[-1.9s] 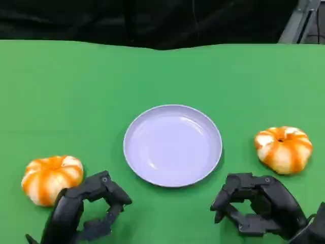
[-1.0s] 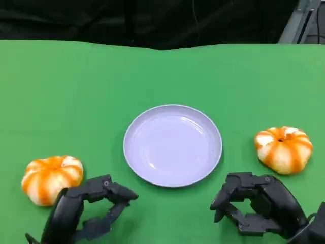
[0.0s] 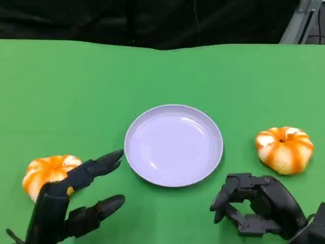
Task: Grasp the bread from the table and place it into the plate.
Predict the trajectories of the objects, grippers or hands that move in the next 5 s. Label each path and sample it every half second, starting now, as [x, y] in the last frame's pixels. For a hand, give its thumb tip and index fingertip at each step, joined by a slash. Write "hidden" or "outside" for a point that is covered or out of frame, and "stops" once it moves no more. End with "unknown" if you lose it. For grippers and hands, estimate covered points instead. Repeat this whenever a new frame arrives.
orange-striped bread roll: [52, 180] [52, 180] [52, 180] [52, 180] [52, 180] [51, 180] [49, 178] [47, 176] [47, 176] [45, 172] [51, 165]
left robot hand: [124, 198]/[123, 150] [90, 193]/[87, 142] [68, 194]/[61, 142] [70, 200]/[59, 150] [73, 205]/[64, 158] [73, 204]/[64, 158] [69, 200]/[62, 155] [59, 197]/[60, 155] [56, 198]/[61, 157] [55, 195]/[58, 164] [62, 189]/[65, 163]

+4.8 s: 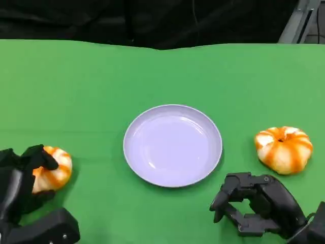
orange-striped bread roll: [43, 170] [63, 156] [82, 142] [106, 130] [128, 125] [144, 126] [159, 127] [170, 129] [175, 137] [174, 144] [172, 146]
left robot hand: [55, 193]/[57, 167] [73, 182]/[76, 157] [91, 170]/[96, 146] [113, 159]/[119, 135] [134, 154]/[141, 130] [148, 153]/[157, 130] [161, 153]/[171, 130] [170, 153]/[182, 131] [175, 160]/[188, 139] [171, 164]/[191, 145] [169, 156]/[188, 132]
right robot hand: [223, 206]/[210, 209] [223, 206]/[209, 209] [222, 206]/[209, 209] [221, 205]/[207, 209] [219, 205]/[206, 208] [217, 204]/[204, 208] [216, 204]/[203, 208] [216, 204]/[202, 207] [214, 203]/[201, 207] stops

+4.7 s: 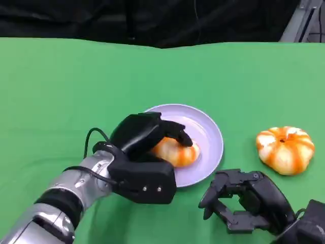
left robot hand: [169, 164]/[191, 145] [169, 150]/[186, 123] [170, 137]/[180, 101] [170, 123]/[174, 79] [152, 123]/[152, 78] [140, 134]/[140, 88] [130, 162]/[127, 115] [128, 187]/[127, 145] [126, 204]/[129, 171] [125, 208]/[135, 192] [124, 211]/[140, 208]
right robot hand: [213, 203]/[199, 207] [213, 203]/[200, 208] [213, 204]/[200, 209] [213, 204]/[201, 209] [214, 206]/[202, 210] [214, 206]/[202, 211] [214, 206]/[202, 212] [215, 208]/[203, 213] stops

